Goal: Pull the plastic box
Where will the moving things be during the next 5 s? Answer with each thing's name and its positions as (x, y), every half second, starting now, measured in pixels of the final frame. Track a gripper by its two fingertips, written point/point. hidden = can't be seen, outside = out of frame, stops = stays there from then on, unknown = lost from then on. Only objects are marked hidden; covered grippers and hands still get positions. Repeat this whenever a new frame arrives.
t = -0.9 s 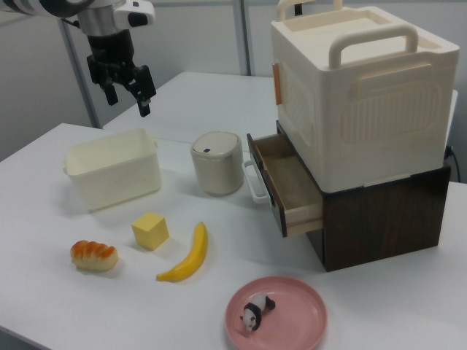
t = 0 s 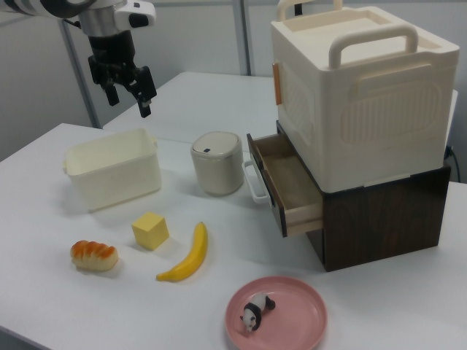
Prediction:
cream plastic box: (114, 169) (114, 169) (114, 169) (114, 169) (114, 169) (114, 169) (114, 170) (117, 174) (120, 179) (123, 183) (127, 187)
gripper: (147, 116)/(118, 105) (151, 109)/(120, 101) (152, 110)/(112, 114) (136, 119)/(101, 129) (128, 138)/(97, 148) (130, 152)/(100, 163) (132, 165)/(103, 177) (141, 164)/(111, 176) (145, 172)/(114, 183) (146, 176)/(114, 188) (150, 178)/(118, 190)

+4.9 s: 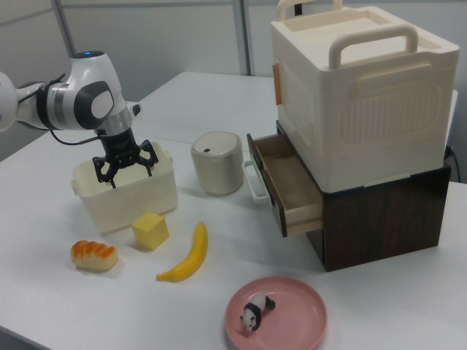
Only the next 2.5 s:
gripper: (151, 179)/(118, 191) (139, 155)/(104, 161) (124, 143)/(91, 140) (133, 135)/(106, 129) (142, 138)/(116, 131) (143, 140)/(117, 132)

